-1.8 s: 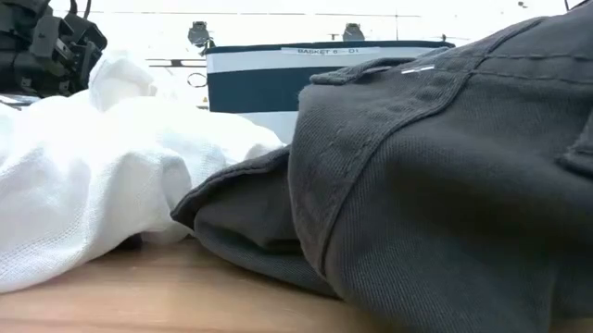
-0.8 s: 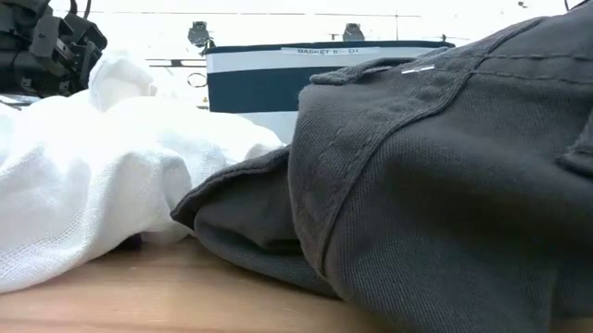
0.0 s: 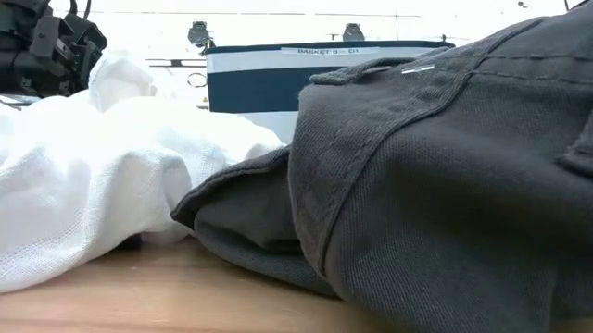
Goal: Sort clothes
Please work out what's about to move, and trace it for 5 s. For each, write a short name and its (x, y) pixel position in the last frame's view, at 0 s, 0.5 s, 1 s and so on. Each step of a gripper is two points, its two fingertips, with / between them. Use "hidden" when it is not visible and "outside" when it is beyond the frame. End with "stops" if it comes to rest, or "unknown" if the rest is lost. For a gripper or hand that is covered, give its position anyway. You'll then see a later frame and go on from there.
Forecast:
robot's left gripper: (159, 93)/(153, 84) (159, 93)/(153, 85) (159, 93)/(153, 85) (159, 93)/(153, 84) (159, 91)/(154, 80) (163, 82)/(160, 66) (154, 25)/(150, 10) outside outside (209, 6)/outside outside
robot's right gripper: outside/(540, 78) outside/(541, 78) outside/(540, 78) outside/(541, 78) outside/(530, 47) outside/(476, 21) outside/(459, 16) outside (419, 0)/(407, 43) (459, 93)/(447, 128) (452, 151)/(445, 168)

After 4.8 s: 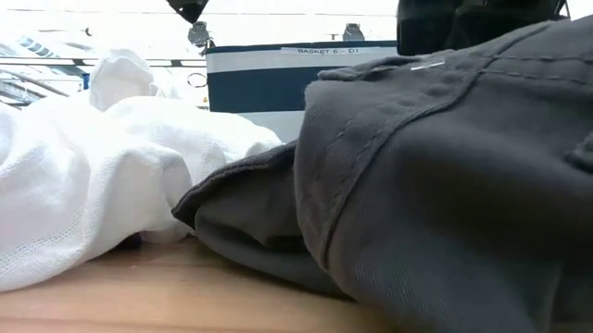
dark gray cargo pants: (430, 173) (428, 158) (401, 152) (366, 149) (361, 152) (360, 160) (359, 162) (359, 161) (359, 159) (356, 156) (344, 154)
robot's left gripper: outside outside outside outside outside (311, 0)/outside (318, 23)/outside (342, 33)/(344, 11) (342, 23)/(342, 21) (311, 14)/(311, 13) outside
robot's right gripper: (454, 148)/(446, 168) (424, 71)/(423, 73) outside outside (356, 6)/(356, 6) (343, 16)/(343, 16) (344, 17)/(344, 17) (340, 13)/(340, 13) (344, 13)/(344, 13) (387, 20)/(368, 25) (390, 16)/outside

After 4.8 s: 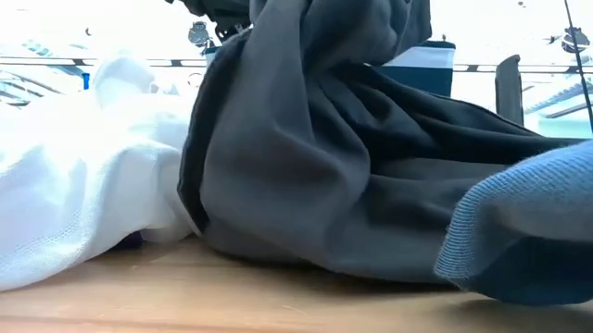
dark gray cargo pants: (347, 154) (340, 155) (335, 152) (332, 149) (332, 149) (333, 151) (340, 146) (355, 133) (363, 129) (372, 125) (380, 121)
robot's left gripper: (278, 10)/(277, 9) outside outside outside outside outside outside outside (263, 7)/outside (272, 79)/(262, 47) (280, 80)/(270, 49)
robot's right gripper: (403, 14)/outside (380, 11)/outside outside outside outside outside outside outside (407, 12)/(407, 12) (444, 29)/(444, 29) (501, 33)/(501, 33)

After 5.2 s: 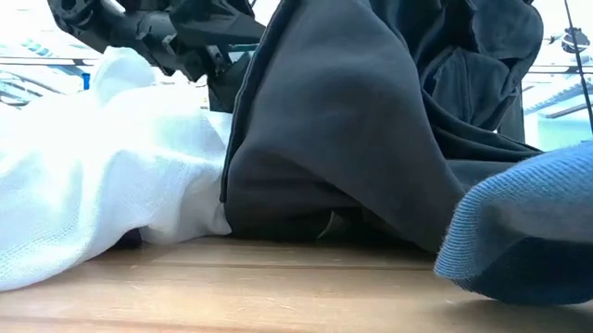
dark gray cargo pants: (382, 120) (382, 120) (383, 119) (385, 116) (389, 109) (392, 85) (330, 90) (319, 116) (300, 119) (289, 116) (280, 113)
white knit garment: (107, 171) (107, 171) (107, 171) (106, 168) (107, 164) (107, 160) (106, 170) (101, 181) stops
blue ribbed sock: (526, 229) (526, 229) (526, 229) (526, 229) (526, 229) (516, 226) (490, 233) stops
robot's left gripper: (287, 76)/(274, 43) (305, 82)/(295, 80) (326, 65)/(304, 63) (306, 64)/(298, 63) outside outside outside outside outside outside outside
robot's right gripper: (503, 32)/(503, 32) (508, 31)/(508, 31) (511, 29)/(511, 29) (511, 29)/(511, 29) (490, 33)/(490, 33) outside outside outside (320, 22)/(320, 22) (290, 56)/(290, 57) outside/(264, 3)

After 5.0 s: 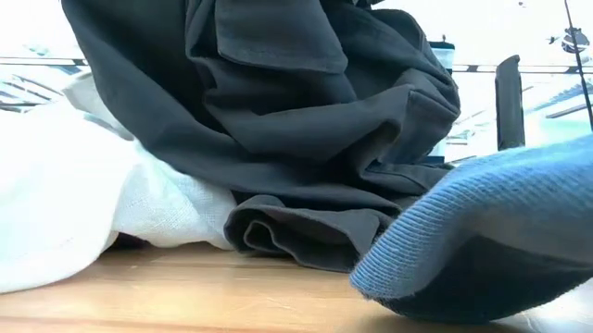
dark gray cargo pants: (280, 113) (271, 113) (270, 112) (270, 112) (273, 113) (287, 116) (283, 117) (283, 117) (283, 117) (274, 116) (268, 116)
robot's left gripper: outside outside outside outside outside outside outside outside outside outside (242, 17)/(242, 17)
robot's right gripper: outside/(264, 3) outside outside outside outside outside outside outside outside outside outside

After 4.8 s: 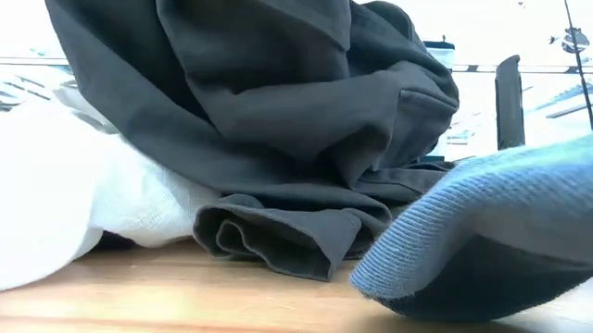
robot's left gripper: (261, 4)/(261, 4) outside outside outside outside outside outside outside outside outside outside
robot's right gripper: outside outside outside outside outside outside/(225, 7) (242, 65)/(252, 72) outside/(220, 13) outside/(193, 14) (185, 5)/(188, 12) (215, 34)/(215, 34)

